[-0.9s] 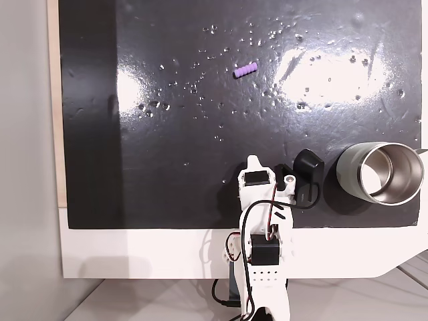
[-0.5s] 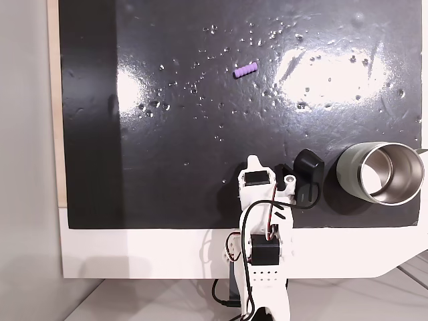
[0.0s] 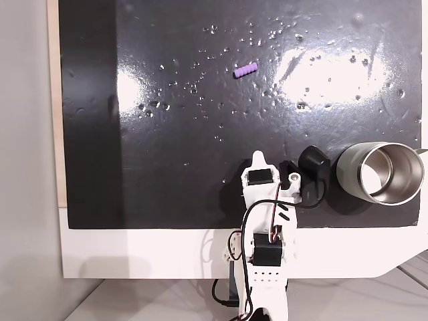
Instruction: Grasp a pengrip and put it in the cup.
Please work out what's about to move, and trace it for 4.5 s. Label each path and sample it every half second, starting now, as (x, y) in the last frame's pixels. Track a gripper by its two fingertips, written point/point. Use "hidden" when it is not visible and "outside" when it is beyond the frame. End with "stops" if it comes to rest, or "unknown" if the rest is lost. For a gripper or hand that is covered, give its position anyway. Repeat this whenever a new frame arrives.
purple pen grip: (245, 70) (245, 70) (245, 70) hidden hidden hidden hidden hidden hidden (414, 182)
gripper: (263, 153)/(263, 153) (263, 125)/(263, 125) (260, 89)/(259, 76) (251, 79)/(250, 62) (249, 76)/(248, 59) (249, 74)/(249, 68) (249, 75)/(249, 74) (258, 93)/(257, 92) (333, 146)/(333, 144) (399, 183)/(399, 182)

